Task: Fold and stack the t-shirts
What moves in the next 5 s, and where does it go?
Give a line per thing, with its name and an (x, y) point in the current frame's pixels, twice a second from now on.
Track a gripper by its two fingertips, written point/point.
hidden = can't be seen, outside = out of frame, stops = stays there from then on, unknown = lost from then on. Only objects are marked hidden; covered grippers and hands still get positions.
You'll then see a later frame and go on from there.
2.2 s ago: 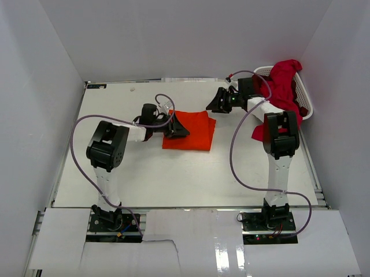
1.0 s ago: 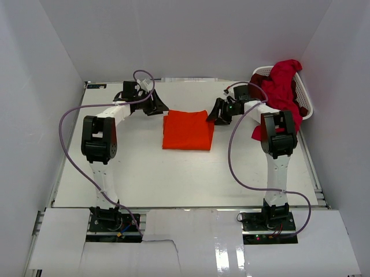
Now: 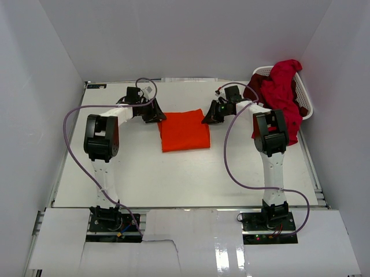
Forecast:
folded orange t-shirt: (184, 131) (184, 131) (184, 131) (184, 131) (184, 131) (185, 131) (186, 131) (187, 131) (186, 131) (182, 126) (170, 117)
robot's left gripper: (159, 121)/(166, 118) (149, 121)/(157, 118) (154, 127)/(163, 122) (157, 128)/(166, 122) (160, 125)/(167, 121) (165, 124)/(166, 124) (165, 124)/(166, 124) (165, 124)/(166, 124) (166, 124)/(166, 123) (165, 118)/(165, 118) (152, 109)/(152, 109)
robot's right gripper: (202, 123)/(202, 123) (202, 123)/(202, 123) (202, 123)/(202, 123) (202, 123)/(202, 123) (202, 123)/(202, 123) (202, 123)/(202, 123) (203, 124)/(203, 124) (206, 124)/(206, 124) (202, 119)/(208, 123) (213, 116)/(221, 118) (219, 124)/(228, 126)

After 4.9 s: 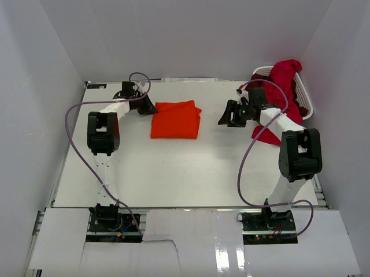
folded orange t-shirt: (176, 120) (156, 108) (145, 103) (135, 101) (126, 98) (118, 96) (121, 96) (124, 95) (127, 95) (127, 95) (121, 96)
robot's left gripper: (156, 112)/(157, 112) (137, 101)/(138, 101) (126, 96)/(128, 96) (110, 95)/(110, 95) (107, 91)/(107, 91) (91, 89)/(100, 88) (97, 82)/(98, 81) (116, 92)/(116, 92) (127, 96)/(127, 96) (124, 96)/(124, 96) (114, 97)/(114, 97)
robot's right gripper: (219, 123)/(227, 125) (219, 130)/(228, 132) (213, 139)/(221, 140) (211, 144)/(219, 145) (212, 144)/(220, 145) (212, 149)/(220, 150) (212, 153)/(220, 154) (211, 152)/(219, 153) (211, 152)/(219, 152) (211, 152)/(219, 152) (210, 148)/(219, 148)

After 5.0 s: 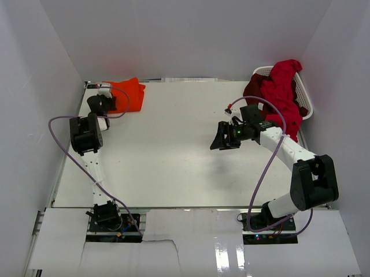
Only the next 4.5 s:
folded orange t-shirt: (122, 96) (116, 96) (110, 95) stops
robot's left gripper: (115, 97)/(115, 97) (109, 93)/(109, 93) (103, 94)/(103, 94) (108, 84)/(108, 84) (114, 82)/(123, 84) (107, 87)/(123, 86) (114, 118)/(129, 113) (117, 124)/(132, 122) (126, 141)/(139, 141) (127, 143)/(140, 142)
robot's right gripper: (210, 148)/(219, 148) (209, 143)/(217, 144) (207, 144)/(216, 145) (208, 145)/(216, 146) (209, 145)/(217, 145) (207, 142)/(219, 142) (211, 139)/(222, 136) (220, 143)/(232, 136) (222, 147)/(235, 138) (223, 147)/(235, 138)

